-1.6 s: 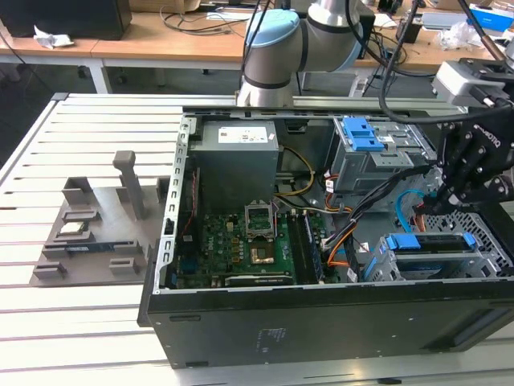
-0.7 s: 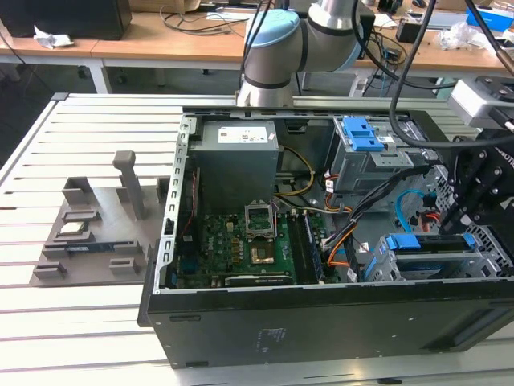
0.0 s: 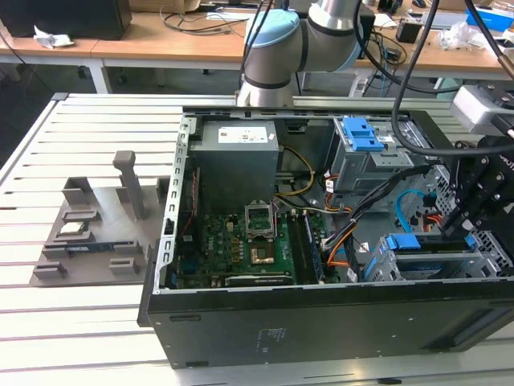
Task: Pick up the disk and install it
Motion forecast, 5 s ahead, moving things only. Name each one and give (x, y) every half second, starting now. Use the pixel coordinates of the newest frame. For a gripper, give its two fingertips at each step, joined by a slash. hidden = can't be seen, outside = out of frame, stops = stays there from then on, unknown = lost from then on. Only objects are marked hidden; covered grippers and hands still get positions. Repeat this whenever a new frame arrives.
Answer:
black Robotiq gripper: (442, 232)/(447, 236) (442, 232)/(447, 236) (441, 233)/(447, 237) (440, 234)/(446, 238) (439, 235)/(445, 240) (438, 236)/(444, 241) (444, 224)/(451, 229) (451, 210)/(458, 215) (454, 206)/(460, 211) stops

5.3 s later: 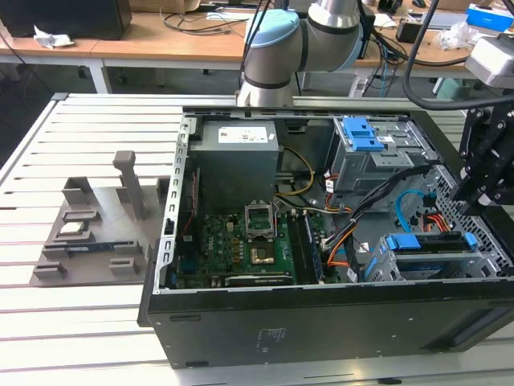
blue SATA cable: (410, 208) (410, 208) (410, 208) (410, 208) (411, 209) (412, 210) (414, 212) (416, 214) stops
black Robotiq gripper: (450, 199)/(465, 214) (441, 192)/(455, 207) (426, 193)/(439, 206) (407, 199)/(418, 209) (410, 205)/(418, 212) (413, 210)/(419, 216) (416, 217)/(423, 222) (420, 223)/(426, 229) (423, 229)/(430, 235) stops

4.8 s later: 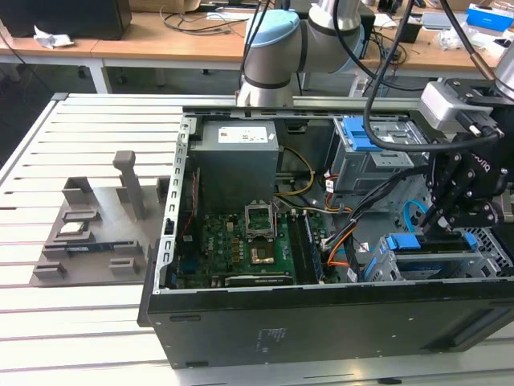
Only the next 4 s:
black Robotiq gripper: (421, 231)/(427, 236) (421, 231)/(428, 237) (421, 231)/(428, 237) (422, 232)/(428, 237) (421, 233)/(427, 239) (420, 234)/(427, 241) (419, 231)/(429, 241) (424, 216)/(435, 226) (431, 199)/(443, 207)

